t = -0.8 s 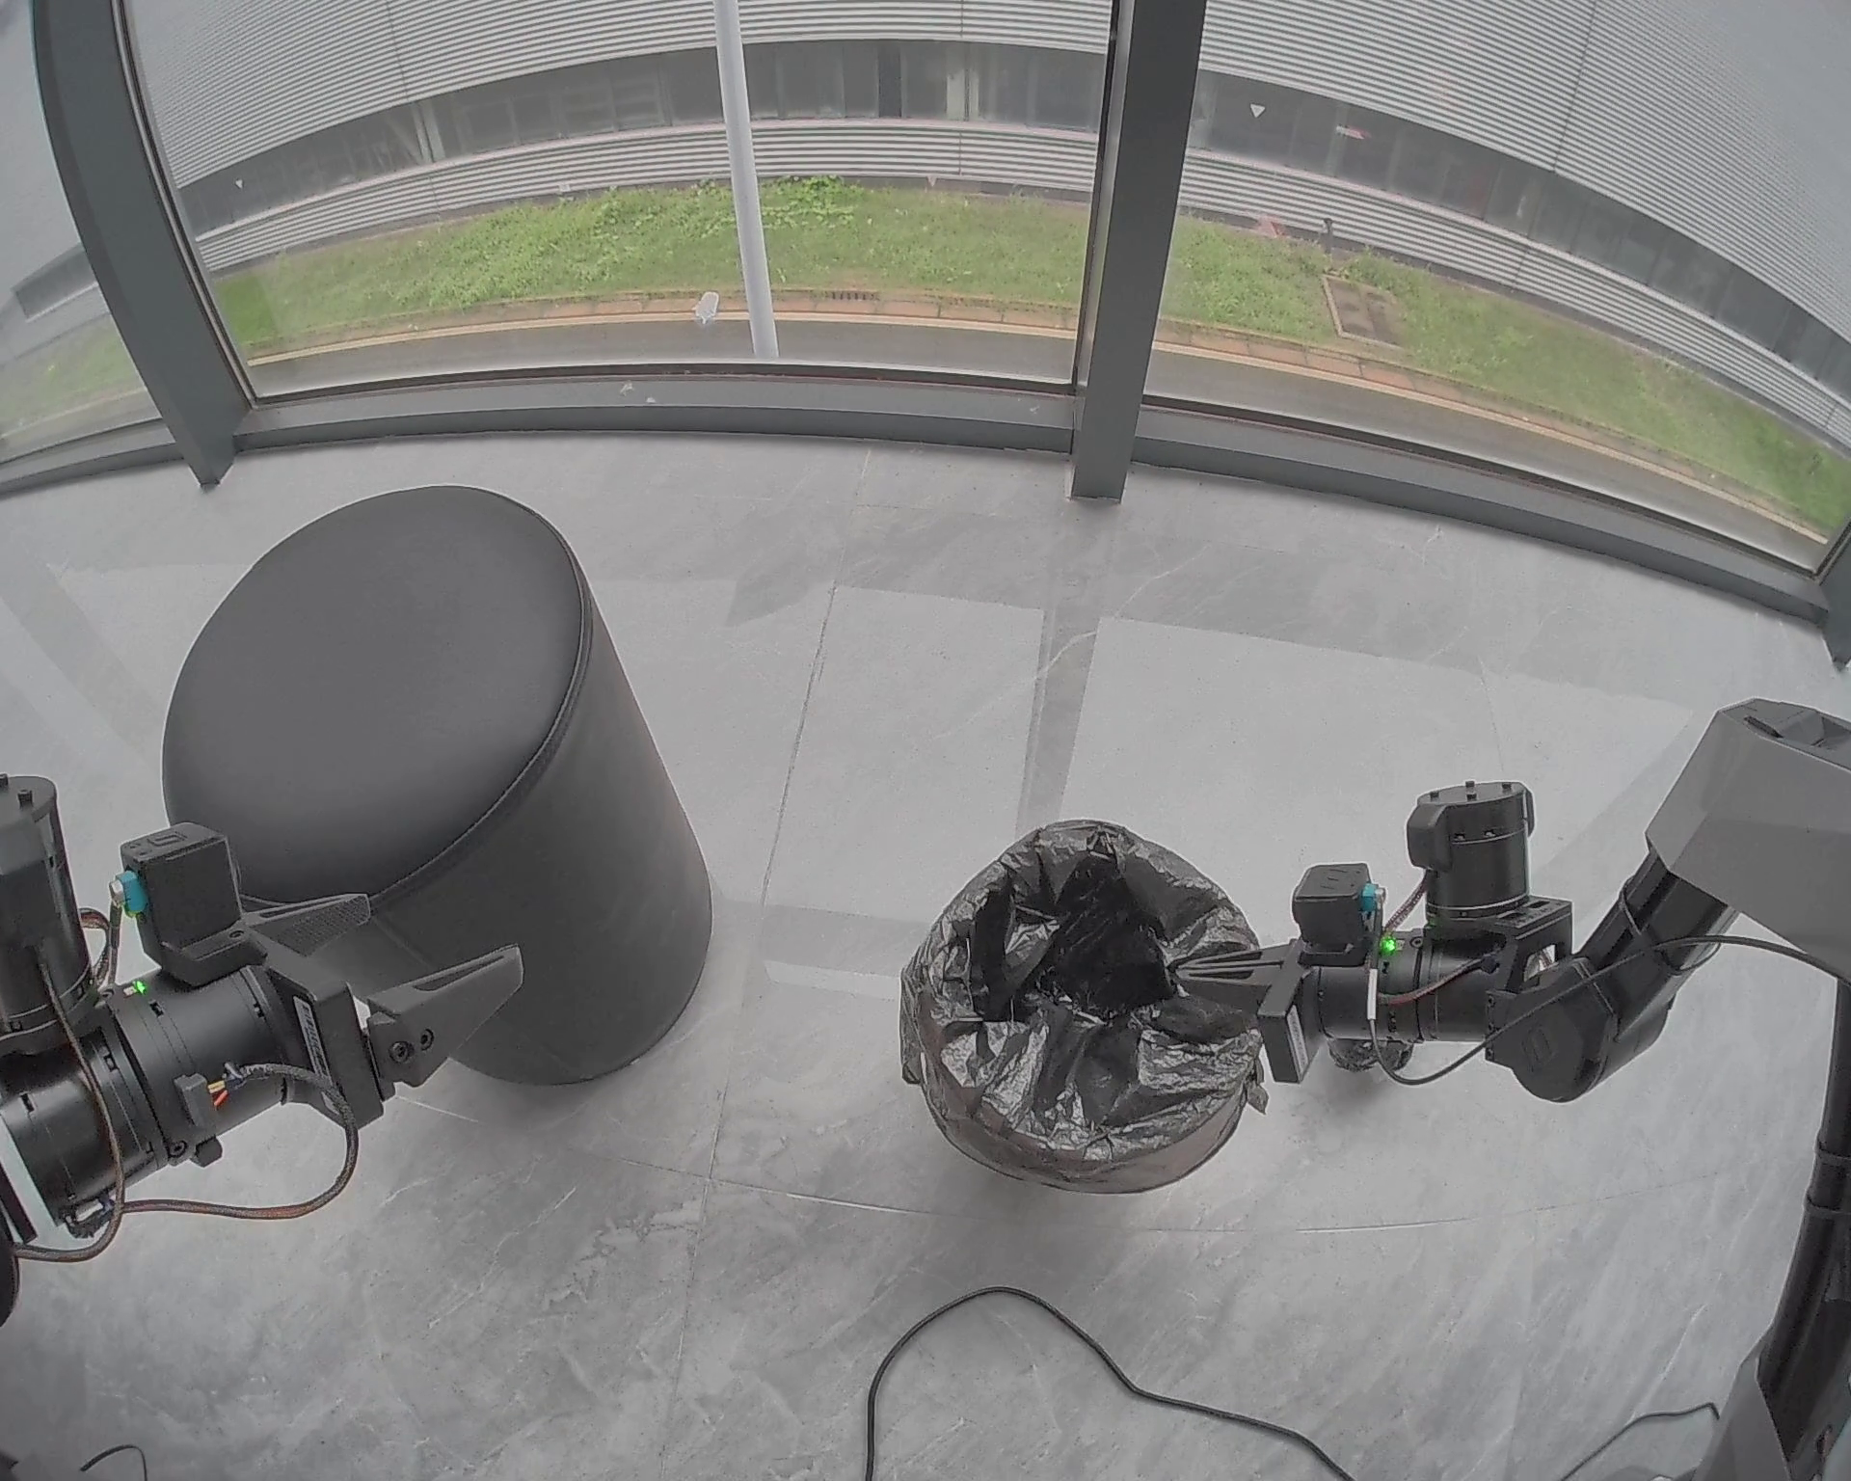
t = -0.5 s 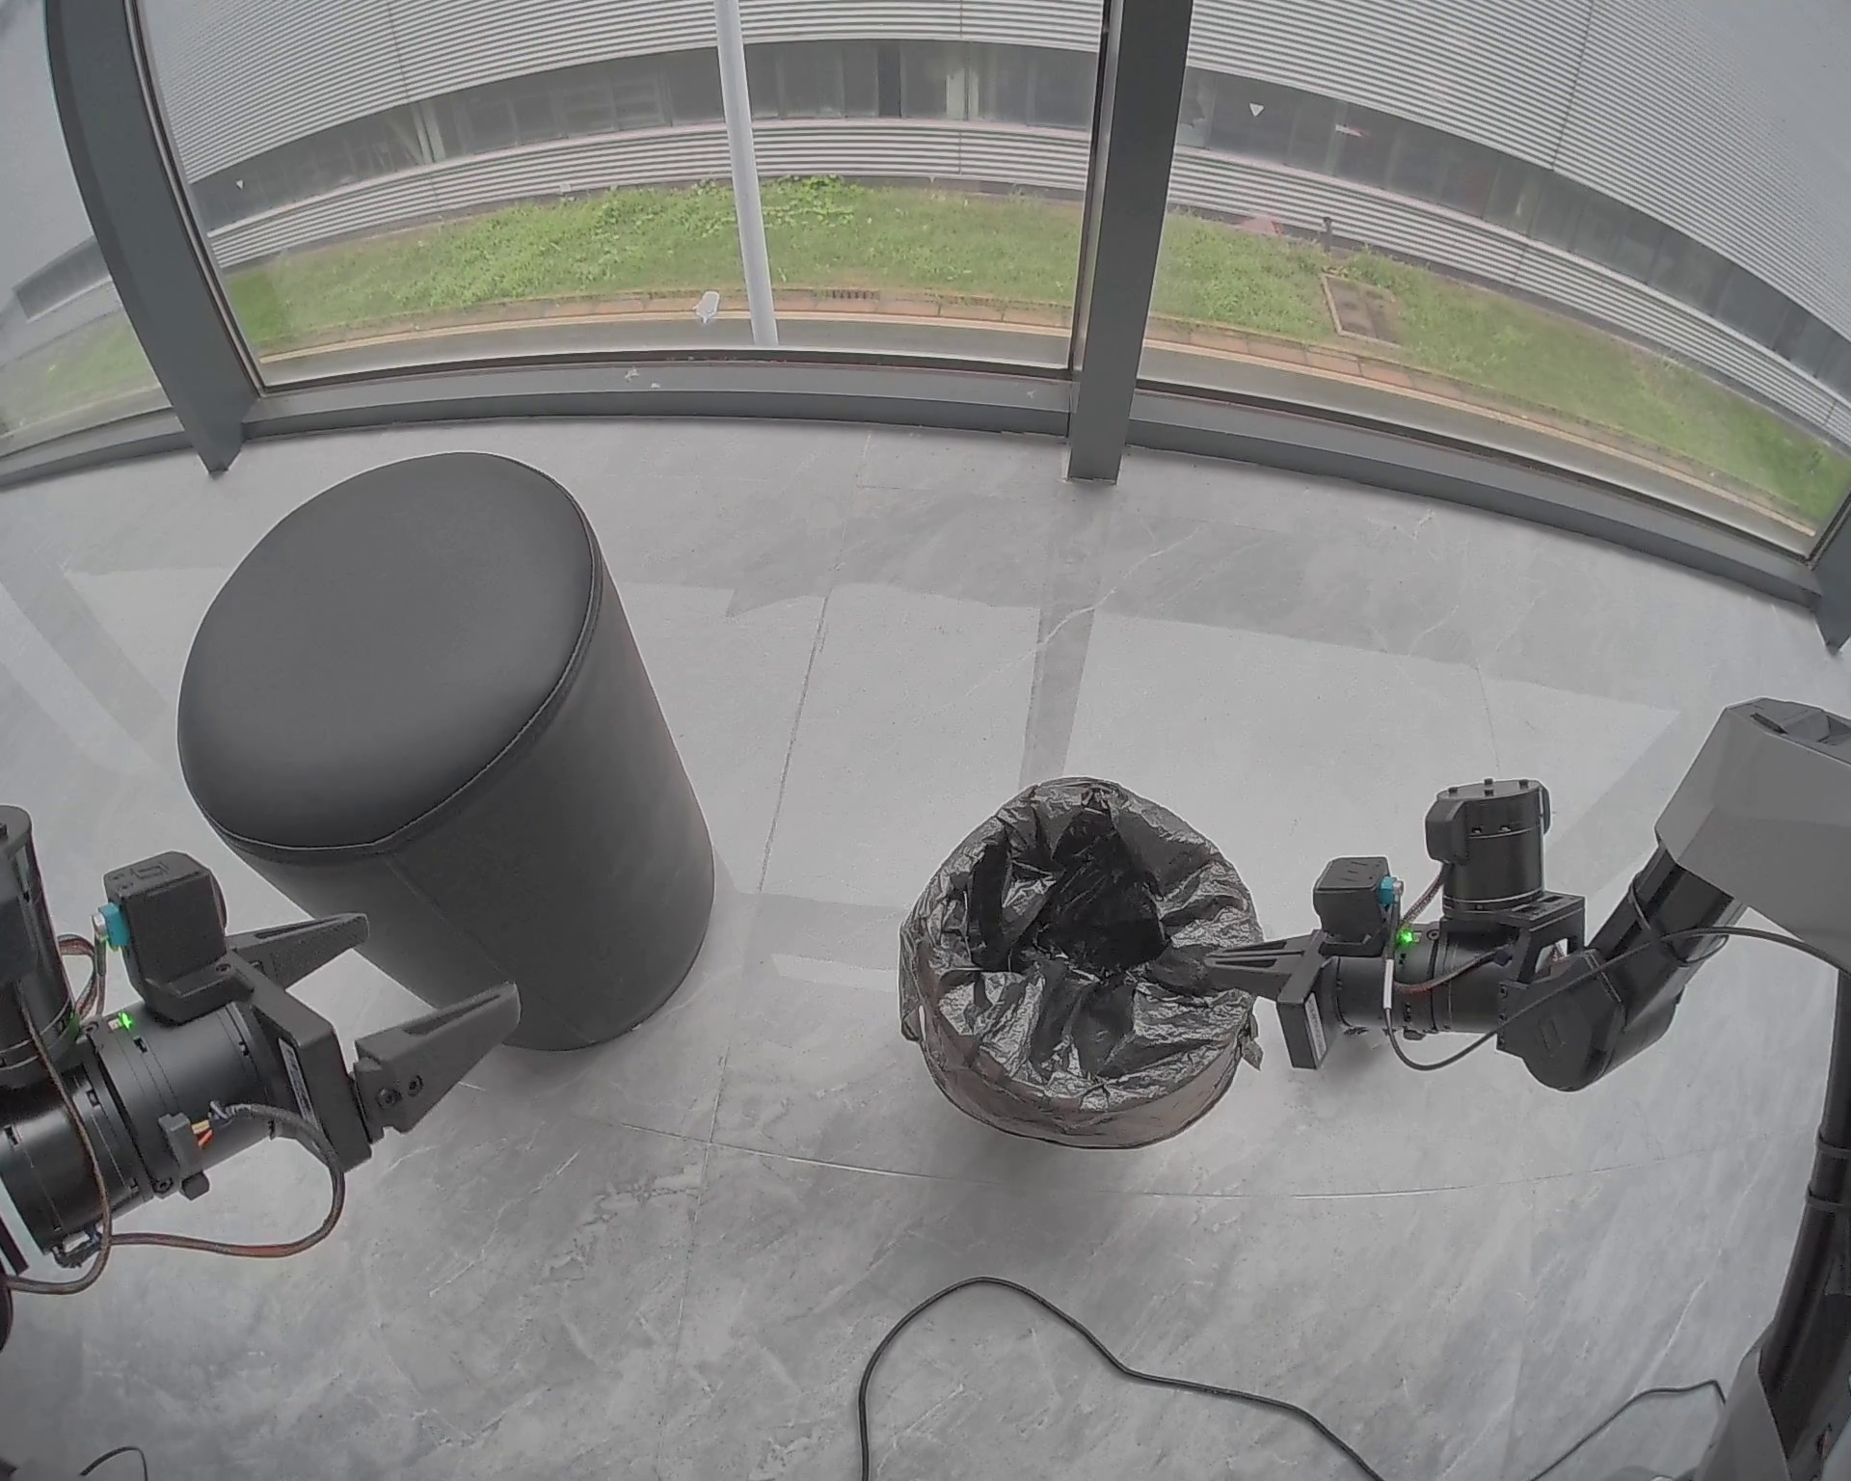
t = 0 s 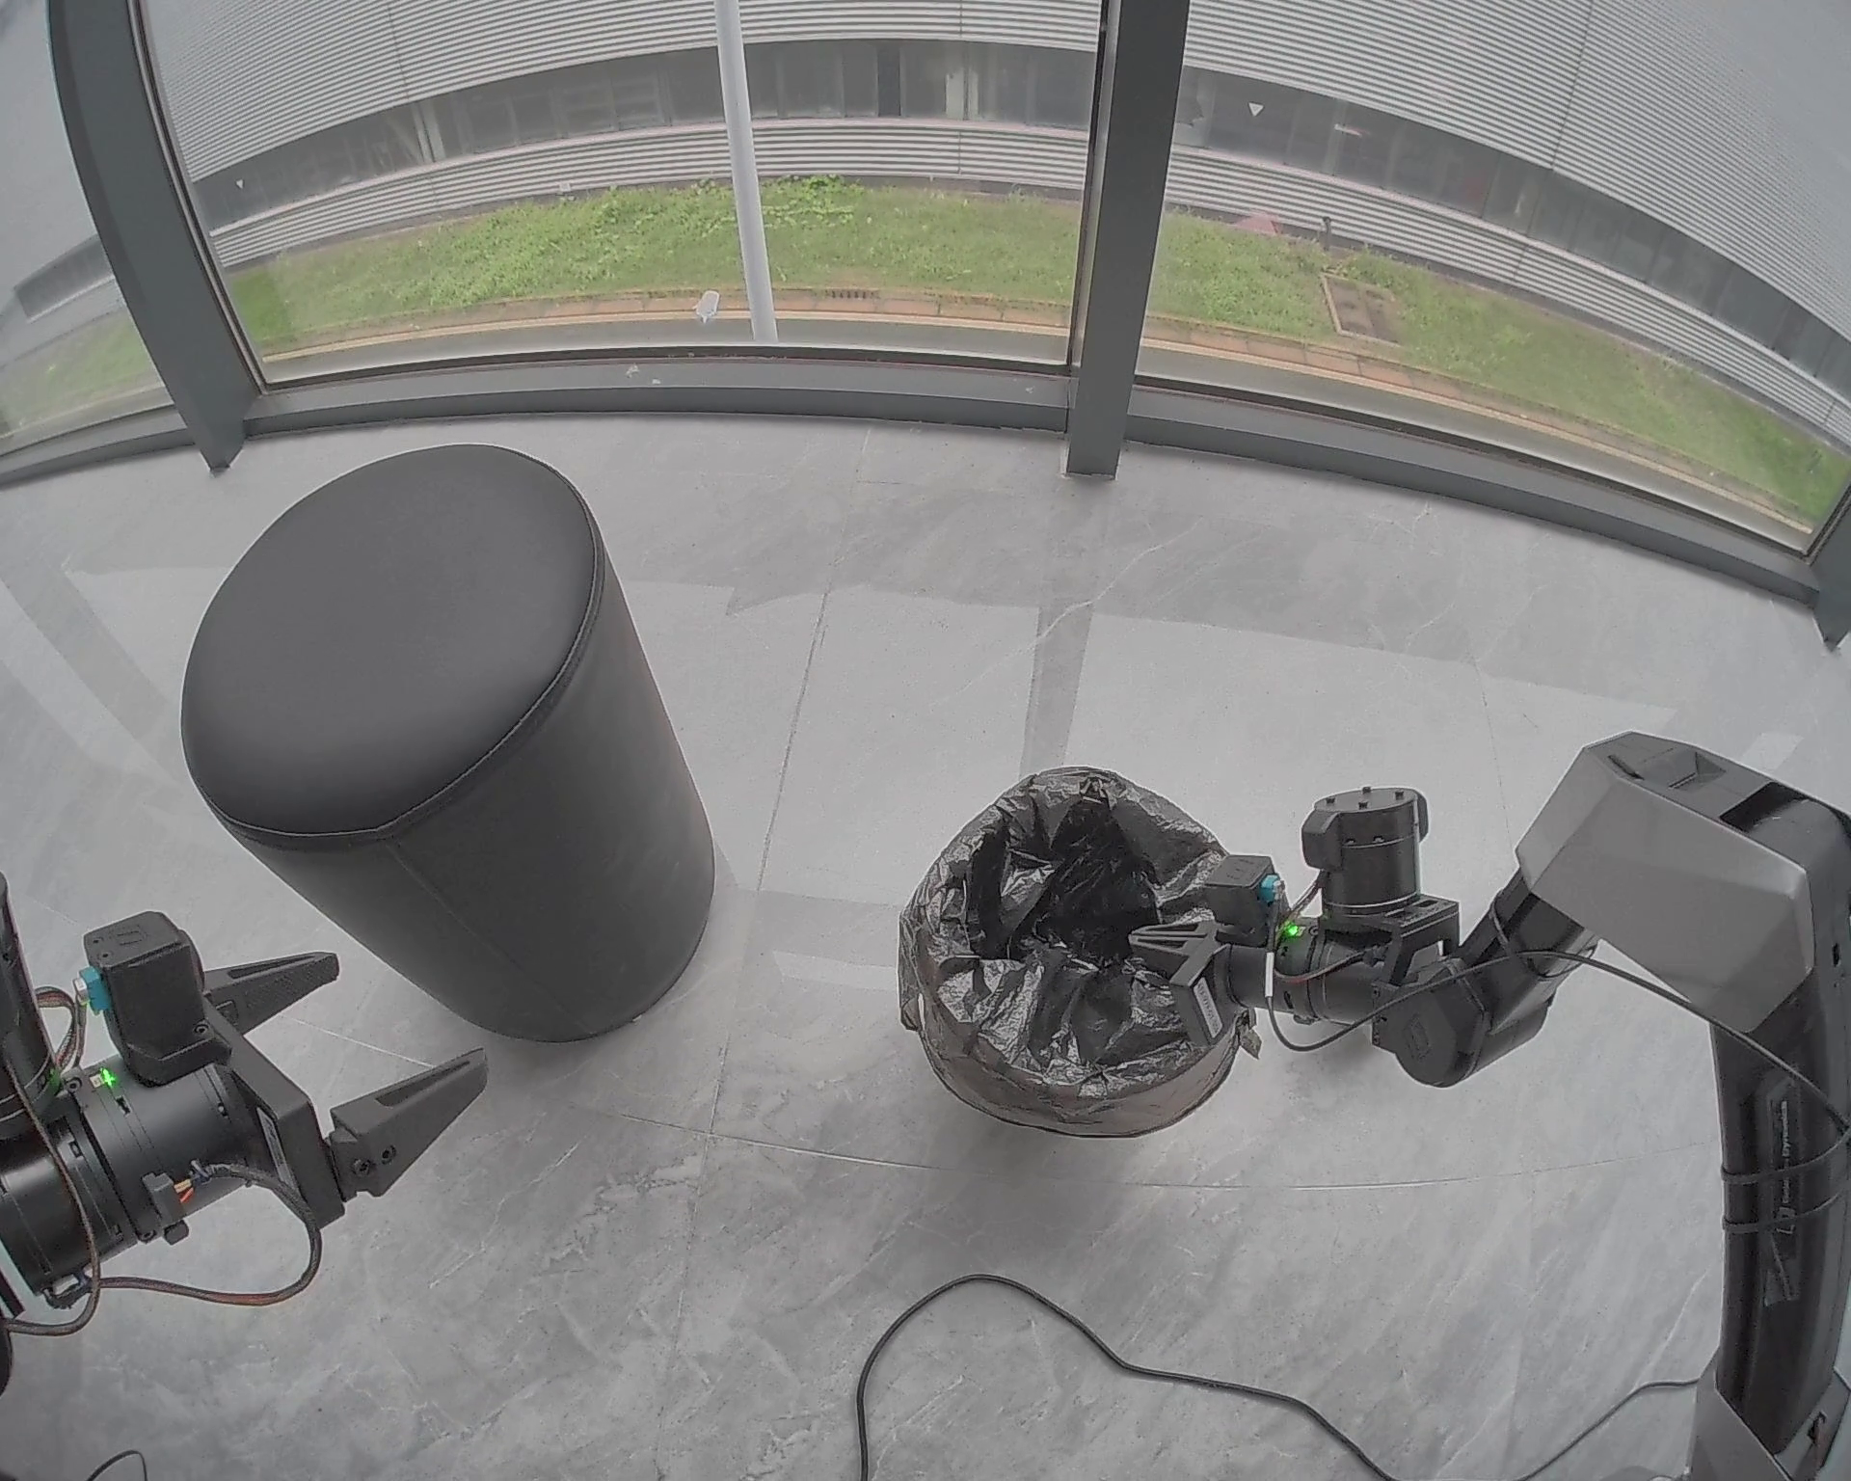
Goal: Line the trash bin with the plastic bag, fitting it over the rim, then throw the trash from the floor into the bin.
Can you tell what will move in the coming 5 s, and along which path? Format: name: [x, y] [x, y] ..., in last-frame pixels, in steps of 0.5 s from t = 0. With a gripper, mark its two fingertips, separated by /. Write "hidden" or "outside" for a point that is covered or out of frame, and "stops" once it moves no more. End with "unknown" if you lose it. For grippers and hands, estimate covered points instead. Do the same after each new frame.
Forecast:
small crumpled black trash bundle: [1362, 963] [1362, 963] [1362, 963] [1362, 963] [1362, 963] [1362, 963] [1390, 908] [1418, 853] [1446, 798] [1370, 736] [1277, 743]
robot's left gripper: [340, 965]/[479, 1060] [315, 961]/[452, 1049] [312, 963]/[450, 1052] [305, 961]/[442, 1050] [294, 974]/[430, 1060] [266, 980]/[399, 1053] [257, 1014]/[390, 1084] [250, 1016]/[383, 1088] [257, 1017]/[390, 1092] [274, 935]/[408, 1016] [287, 881]/[422, 961]
robot's right gripper: [1138, 932]/[1141, 928] [1174, 916]/[1178, 912] [1226, 905]/[1230, 902] [1357, 891]/[1380, 874] [1369, 915]/[1449, 849] [1342, 913]/[1417, 849] [1337, 917]/[1406, 849] [1397, 851]/[1400, 848] [1471, 703]/[1474, 700] [1442, 515]/[1445, 512] [1290, 584]/[1295, 579]

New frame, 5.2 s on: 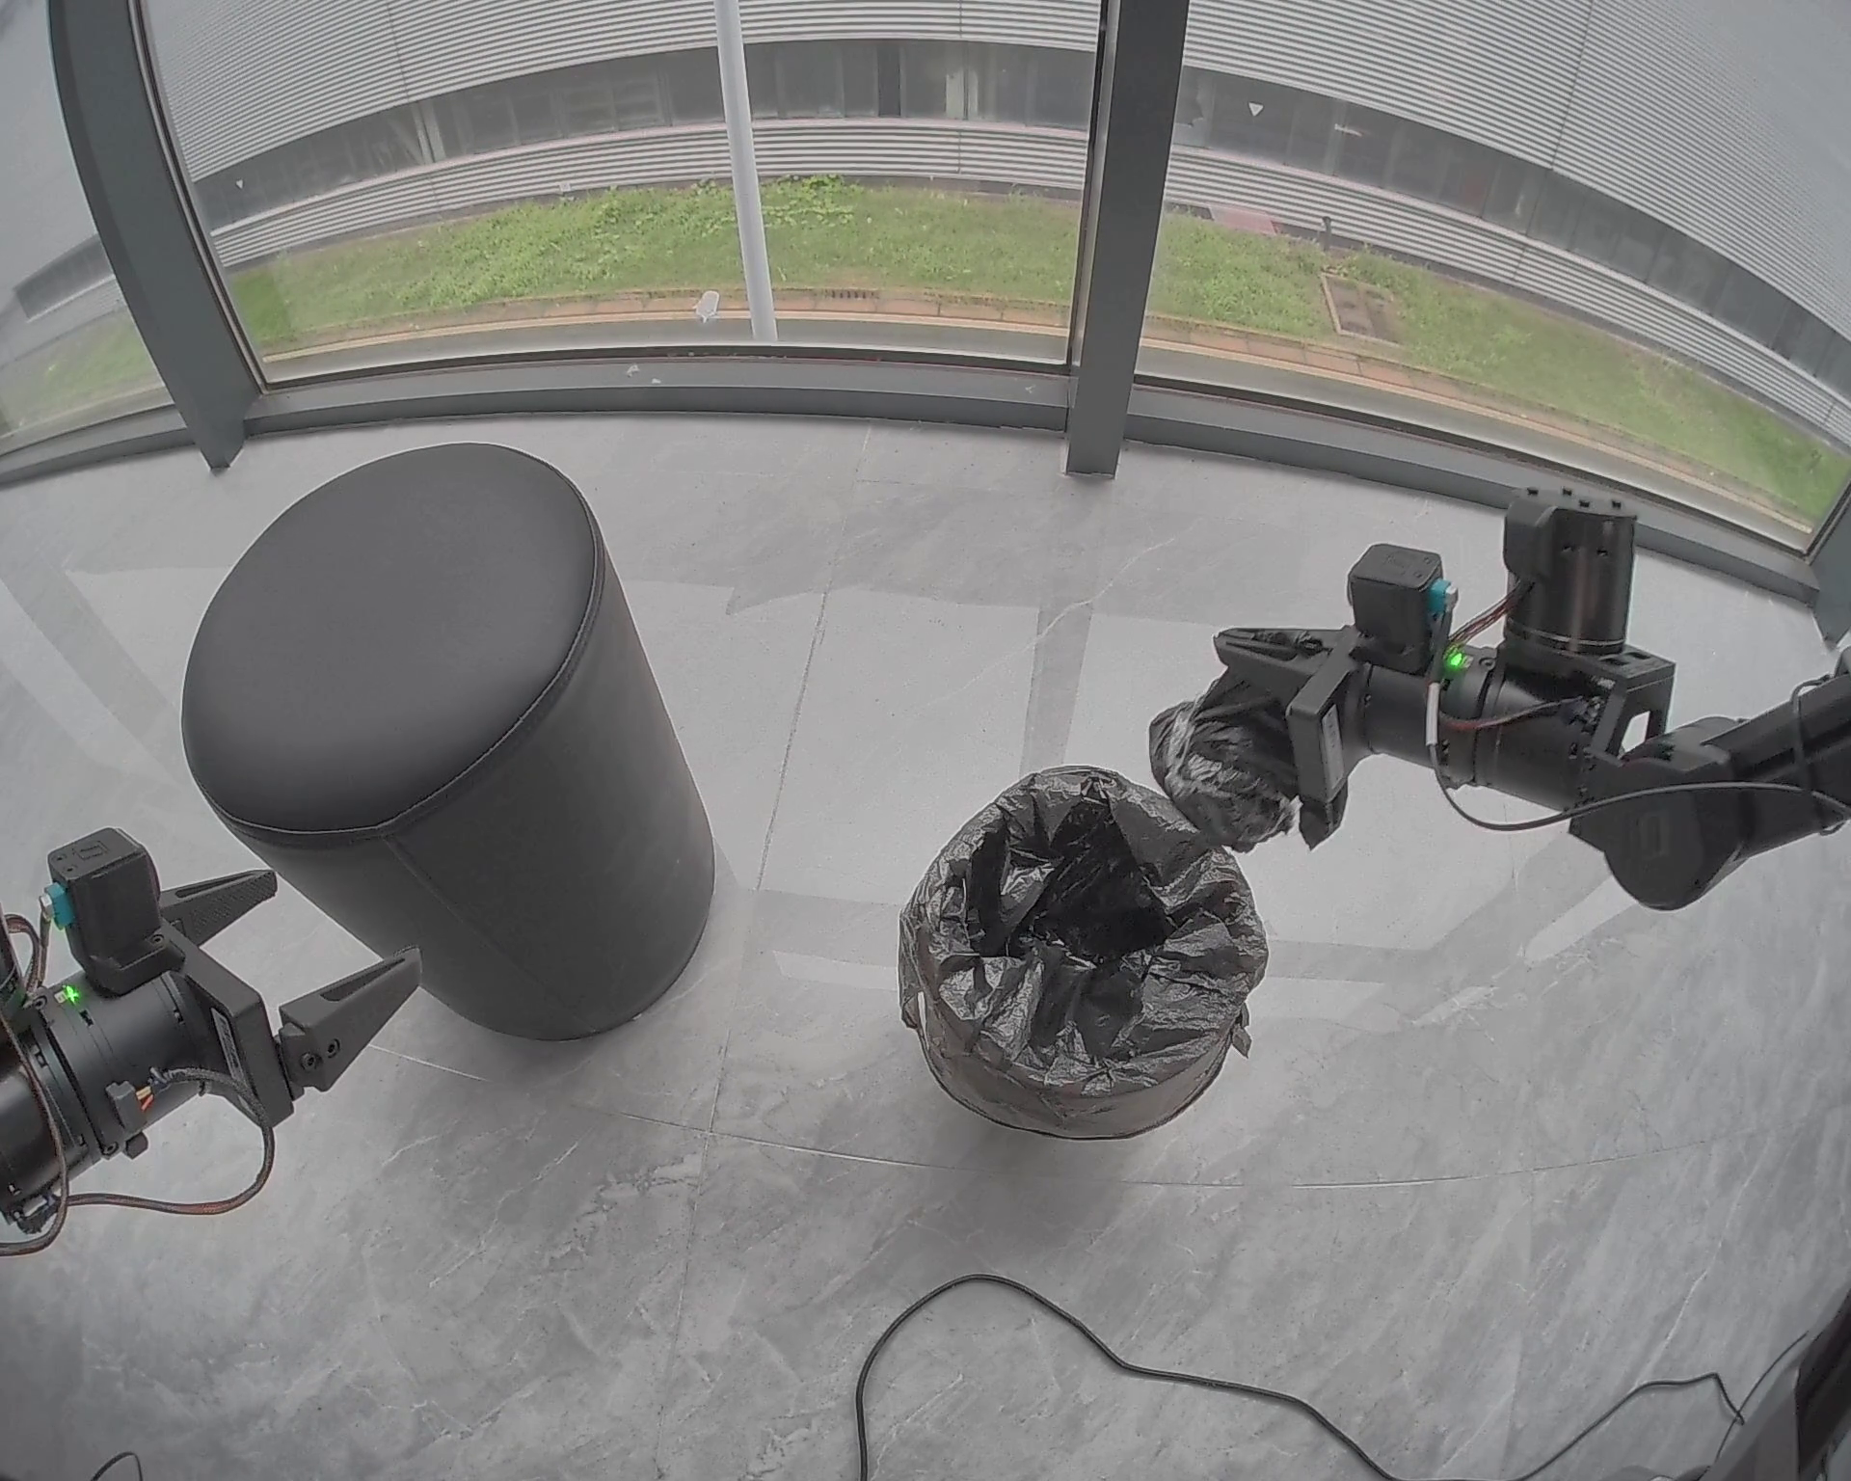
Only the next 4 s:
small crumpled black trash bundle: [1235, 764] [1154, 840] [1145, 856] [1101, 928] [1072, 970] stops
robot's left gripper: [276, 880]/[411, 956] [263, 903]/[396, 977] [262, 906]/[396, 981] [257, 929]/[391, 1006] [248, 938]/[383, 1017] [217, 1000]/[352, 1082] [166, 1107]/[306, 1199] [129, 1223]/[278, 1320] [97, 1243]/[228, 1309]
robot's right gripper: [1224, 642]/[1228, 637] [1151, 732]/[1155, 727] [1130, 749]/[1135, 745] [1080, 830]/[1141, 761] [1070, 829]/[1166, 724] [1238, 717]/[1349, 616] [1706, 664]/[1795, 619] [1805, 1105]/outside [1775, 1208]/outside

